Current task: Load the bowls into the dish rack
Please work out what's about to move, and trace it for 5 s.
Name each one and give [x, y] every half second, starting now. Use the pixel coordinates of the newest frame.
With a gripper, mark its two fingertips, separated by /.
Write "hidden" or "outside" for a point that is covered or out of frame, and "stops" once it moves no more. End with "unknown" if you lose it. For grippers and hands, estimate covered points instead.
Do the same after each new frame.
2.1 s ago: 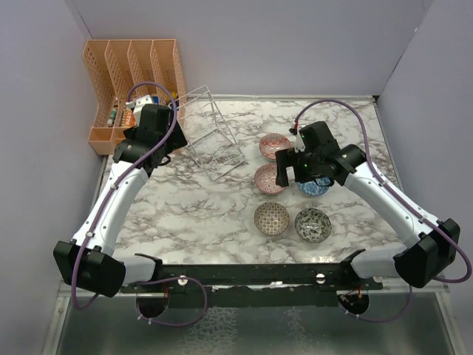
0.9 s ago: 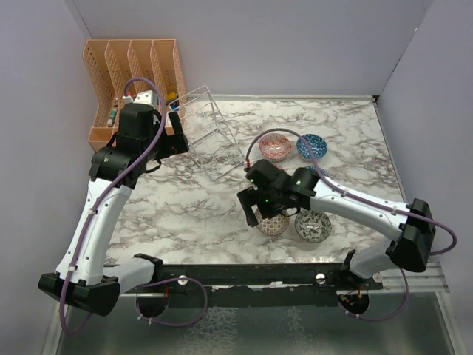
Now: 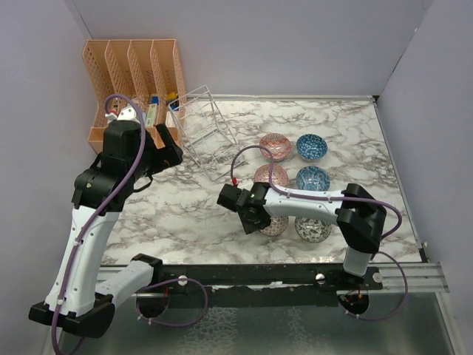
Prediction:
brown lattice-patterned bowl: [271, 219] [273, 218] [244, 201] [218, 162] [218, 138] [220, 134] [222, 141] [222, 145] stops
robot's left gripper: [152, 161]/[181, 151] [151, 166]/[180, 156] [151, 159]/[180, 150] [153, 157]/[183, 148] [153, 158]/[183, 151] [156, 163]/[185, 157] [158, 168]/[187, 163] [158, 171]/[187, 165] [159, 174]/[188, 169] [160, 173]/[189, 168] [163, 172]/[192, 167]
robot's right gripper: [253, 230]/[261, 227] [258, 223]/[260, 223] [228, 205]/[230, 205] [215, 158]/[216, 158] [211, 139]/[212, 140] [217, 128]/[217, 128] [219, 139]/[220, 139] [218, 141]/[219, 141] [218, 145]/[218, 146] [216, 149]/[217, 151] [217, 150]/[219, 155]

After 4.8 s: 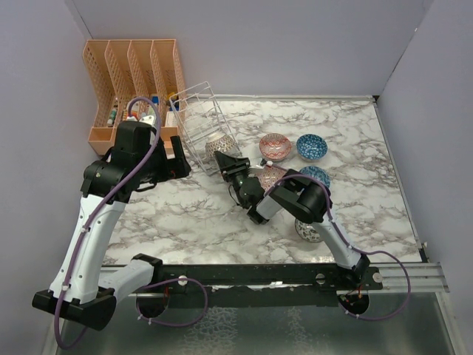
robot's left gripper: [162, 174]/[190, 169] [164, 172]/[192, 167] [164, 174]/[192, 169] [163, 174]/[191, 169] [161, 175]/[190, 170] [159, 177]/[188, 172] [158, 177]/[187, 172] [158, 177]/[187, 172] [158, 177]/[187, 172] [144, 162]/[175, 156] [135, 142]/[168, 135]
robot's right gripper: [217, 152]/[218, 155] [218, 147]/[220, 153] [221, 155]/[223, 161] [221, 148]/[228, 156] [217, 126]/[231, 131] [210, 124]/[226, 123] [213, 138]/[229, 133] [212, 139]/[229, 134] [209, 132]/[228, 127] [228, 120]/[247, 118] [255, 138]/[276, 137]

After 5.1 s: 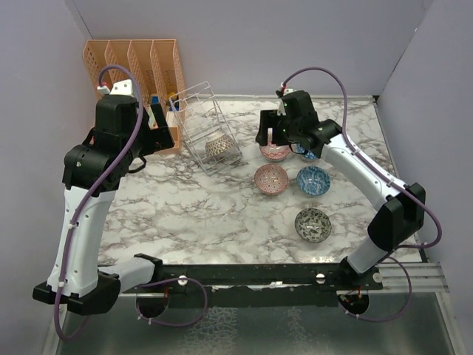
pink bowl with dotted white outside: [271, 179] [271, 179] [271, 179] [271, 179] [271, 179] [271, 179] [271, 171] [262, 150] [226, 114] [208, 107] [208, 114]
robot's left gripper: [136, 142]/[169, 134] [149, 136]/[179, 126] [158, 127]/[187, 118] [142, 137]/[173, 127] [136, 138]/[168, 129] [136, 135]/[169, 127] [136, 137]/[168, 128] [134, 136]/[167, 127] [137, 136]/[169, 127] [138, 137]/[170, 129] [141, 143]/[173, 135]
robot's right gripper: [259, 139]/[279, 137] [273, 132]/[293, 132] [266, 165]/[282, 162] [255, 177]/[271, 173] [253, 177]/[267, 174] [249, 186]/[262, 182] [262, 182]/[263, 182] [248, 157]/[250, 157] [219, 104]/[220, 104] [208, 102]/[208, 103] [207, 109]/[207, 110]

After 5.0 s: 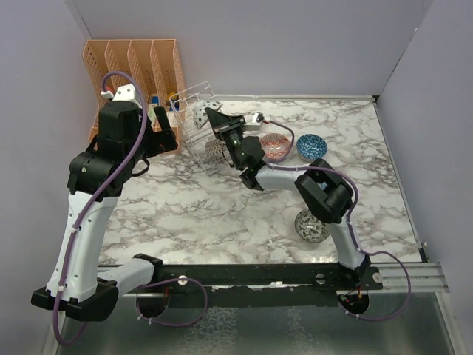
pink bowl with dotted white outside: [208, 115] [210, 121] [211, 125] [212, 128] [213, 129] stops
robot's left gripper: [141, 143]/[173, 135] [143, 145]/[175, 138] [144, 146]/[176, 138] [145, 147]/[176, 140] [145, 147]/[176, 140] [145, 147]/[176, 140] [145, 147]/[177, 140] [146, 148]/[178, 141] stops
robot's right gripper: [207, 109]/[208, 109] [209, 116]/[210, 116] [210, 122]/[210, 122] [211, 122]/[212, 124] [210, 122]/[211, 126] [211, 120]/[212, 127] [214, 126]/[216, 134] [214, 130]/[215, 139] [218, 135]/[222, 143] [230, 124]/[238, 132] [235, 124]/[240, 132]

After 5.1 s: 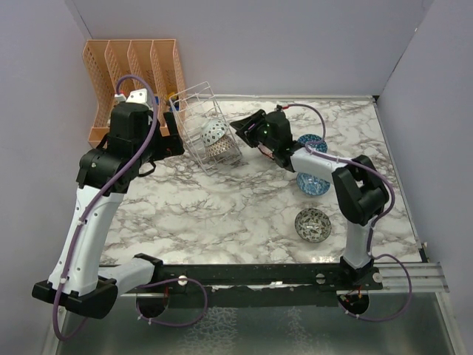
pink bowl with dotted white outside: [214, 132] [214, 132] [213, 131] [212, 129] [211, 126] [208, 124] [210, 125] [210, 126] [210, 129] stops
robot's right gripper: [232, 125]/[237, 132] [224, 125]/[227, 132] [221, 121]/[222, 127] [220, 123]/[220, 125] [216, 122]/[216, 123] [214, 118]/[214, 119] [214, 120]/[214, 121] [212, 123]/[212, 124] [212, 126]/[213, 127] [213, 131]/[213, 132] [211, 127]/[211, 128]

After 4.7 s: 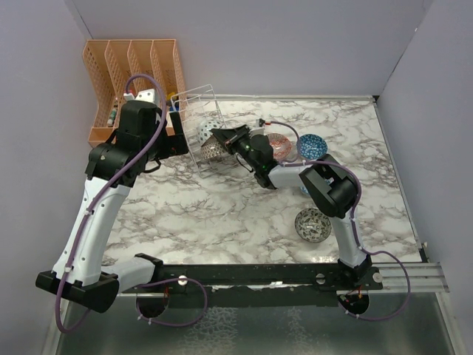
robot's left gripper: [154, 148]/[185, 143] [154, 152]/[185, 147] [155, 154]/[185, 149] [158, 156]/[187, 151] [157, 160]/[186, 155] [159, 164]/[188, 159] [161, 164]/[190, 160] [161, 164]/[190, 160] [162, 159]/[191, 153] [166, 153]/[194, 146] [166, 150]/[195, 143]
robot's right gripper: [212, 131]/[212, 132] [211, 125]/[211, 125] [208, 122]/[208, 123] [208, 127]/[208, 128] [207, 134]/[207, 134] [209, 141]/[210, 142] [208, 144]/[210, 148] [216, 150]/[219, 156] [251, 146]/[263, 158] [259, 153]/[280, 153] [255, 152]/[268, 148]

